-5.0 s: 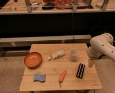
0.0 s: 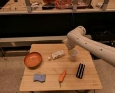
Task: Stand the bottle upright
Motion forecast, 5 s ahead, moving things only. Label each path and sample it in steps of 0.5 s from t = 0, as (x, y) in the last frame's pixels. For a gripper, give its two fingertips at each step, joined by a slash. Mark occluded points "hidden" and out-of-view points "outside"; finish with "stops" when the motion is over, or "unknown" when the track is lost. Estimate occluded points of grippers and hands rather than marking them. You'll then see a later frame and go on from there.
robot's right gripper: (69, 55)/(63, 43) (67, 54)/(62, 43) (65, 54)/(60, 43) (64, 54)/(59, 43) (63, 54)/(59, 43) (63, 54)/(59, 43) (63, 54)/(59, 43) (63, 54)/(60, 43) (63, 55)/(60, 44) (63, 56)/(60, 46) (62, 57)/(59, 47)

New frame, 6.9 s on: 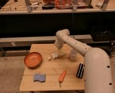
robot's right gripper: (58, 56)/(54, 47) (59, 58)/(54, 49) (58, 58)/(54, 50) (56, 59)/(51, 51) (56, 60)/(51, 52) (56, 61)/(52, 53) (56, 60)/(51, 52) (56, 61)/(51, 53) (56, 61)/(52, 53) (56, 60)/(52, 53) (56, 60)/(52, 52)

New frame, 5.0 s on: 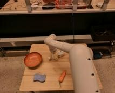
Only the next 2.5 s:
plastic bottle with white label: (57, 55) (57, 55) (56, 54) (63, 52) (69, 49) (74, 47)
robot's right gripper: (56, 60)/(52, 52) (55, 59)/(53, 54) (54, 57)/(53, 56) (60, 54)/(60, 53) (66, 48)/(66, 47) (74, 47)/(74, 46)

